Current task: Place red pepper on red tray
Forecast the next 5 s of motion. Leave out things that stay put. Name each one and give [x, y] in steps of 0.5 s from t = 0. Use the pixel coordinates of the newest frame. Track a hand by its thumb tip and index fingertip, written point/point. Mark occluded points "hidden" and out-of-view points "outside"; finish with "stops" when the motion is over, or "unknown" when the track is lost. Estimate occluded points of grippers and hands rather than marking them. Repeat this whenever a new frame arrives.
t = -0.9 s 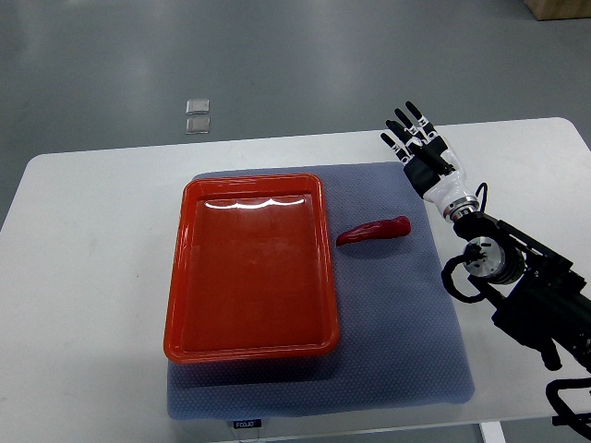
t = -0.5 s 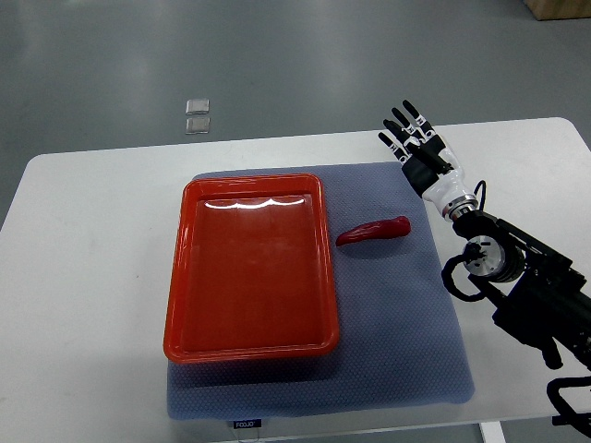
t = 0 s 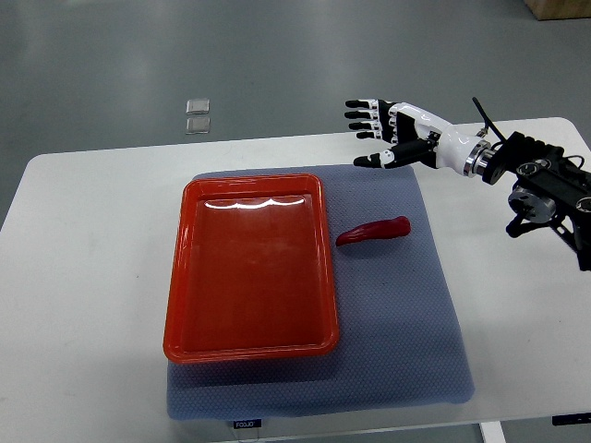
red pepper: [375, 231] [375, 231] [375, 231] [377, 228] [388, 217] [365, 195] [297, 195] [269, 233] [279, 245] stops
black and white robot hand: [356, 162]/[346, 103] [376, 236]/[337, 193] [390, 247]/[355, 207] [399, 247]/[370, 217] [403, 228]/[384, 207] [376, 202]/[362, 187] [310, 201]/[294, 185] [284, 238]/[267, 222] [289, 246]/[261, 216] [275, 172]/[260, 123] [356, 129]/[351, 83]

